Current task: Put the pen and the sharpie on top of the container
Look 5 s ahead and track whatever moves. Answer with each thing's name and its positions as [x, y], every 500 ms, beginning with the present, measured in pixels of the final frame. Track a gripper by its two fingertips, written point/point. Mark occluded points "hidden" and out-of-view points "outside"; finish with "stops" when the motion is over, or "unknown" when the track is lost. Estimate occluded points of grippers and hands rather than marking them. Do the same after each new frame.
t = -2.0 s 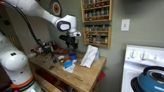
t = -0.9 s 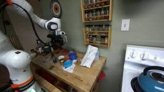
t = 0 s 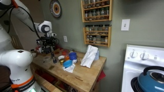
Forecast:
black sharpie marker: [45, 61] [45, 61] [45, 61] [45, 61] [45, 61] [45, 61] [45, 61] [47, 60] [46, 56] [45, 54] [47, 56]
gripper: [53, 49]/[46, 49] [48, 49]/[41, 51] [48, 50]/[41, 51] [49, 52]/[42, 54] [50, 55]/[43, 57] [50, 57]/[45, 58] [49, 58]/[47, 59] [48, 58]/[48, 58] [46, 55]/[45, 55] [47, 52]/[46, 52] [50, 53]/[49, 53]

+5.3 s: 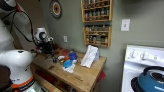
thin pen: [42, 61] [42, 61] [42, 61] [42, 61] [42, 61] [42, 61] [42, 61] [42, 61] [44, 60] [44, 58] [43, 55]
gripper: [51, 53]/[50, 53] [51, 54]/[51, 54] [52, 55]/[52, 55] [54, 54]/[50, 55] [53, 51]/[47, 51] [46, 52]/[39, 53] [47, 57]/[40, 58] [47, 59]/[43, 59] [46, 59]/[45, 59] [46, 56]/[45, 57] [46, 54]/[45, 54]

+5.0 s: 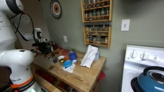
thin pen: [43, 55] [46, 56] [46, 56] [47, 57] stops
gripper: [46, 54]/[45, 54] [48, 54]/[47, 54] [49, 54]/[48, 54] [49, 55]/[48, 56] [49, 56]/[48, 56] [50, 56]/[49, 56] [51, 56]/[48, 56] [52, 54]/[46, 55] [51, 52]/[45, 53] [47, 48]/[41, 48] unknown

